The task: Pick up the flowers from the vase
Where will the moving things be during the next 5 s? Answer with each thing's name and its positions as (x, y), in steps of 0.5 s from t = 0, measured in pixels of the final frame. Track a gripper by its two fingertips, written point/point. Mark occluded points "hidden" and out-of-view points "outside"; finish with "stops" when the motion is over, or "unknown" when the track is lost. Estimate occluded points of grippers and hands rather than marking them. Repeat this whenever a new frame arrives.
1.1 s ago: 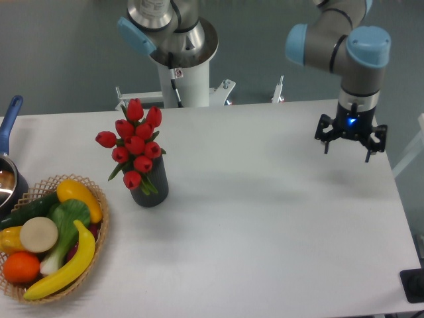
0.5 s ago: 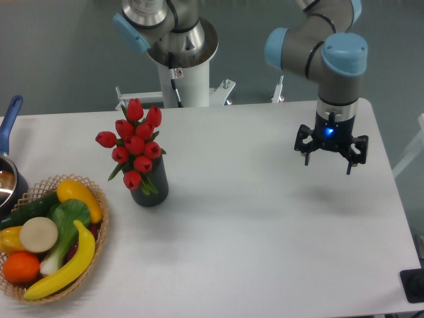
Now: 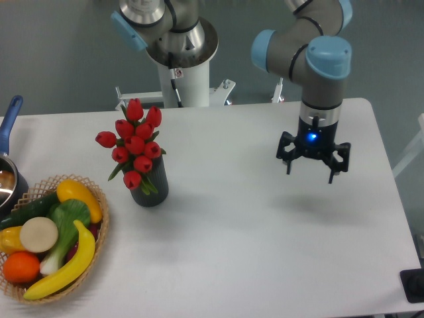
red tulip bouquet: (136, 145) (136, 145) (136, 145) (136, 145) (136, 145) (136, 145) (132, 144) (128, 139) (128, 133) (141, 113) (175, 85)
gripper: (327, 180)/(289, 172) (273, 194)/(236, 180) (225, 184)/(190, 164) (209, 172)/(175, 150) (188, 151)/(157, 129) (161, 151)/(133, 126) (152, 159)/(126, 132) (135, 151)/(134, 150) (135, 143)/(133, 142) (141, 126)/(139, 125) (168, 102)/(166, 101)

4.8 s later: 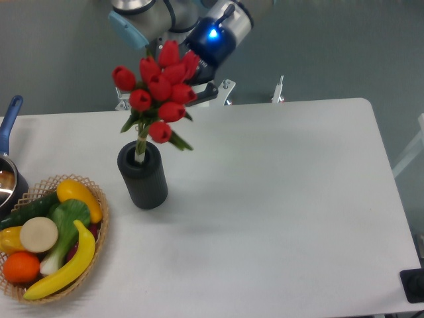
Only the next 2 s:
red tulip bouquet: (157, 94) (210, 66) (262, 89) (314, 111) (343, 124)
gripper: (157, 111)/(156, 109) (200, 86)/(199, 84) (281, 79)/(278, 78) (330, 115)/(328, 115) (344, 141)/(342, 141)

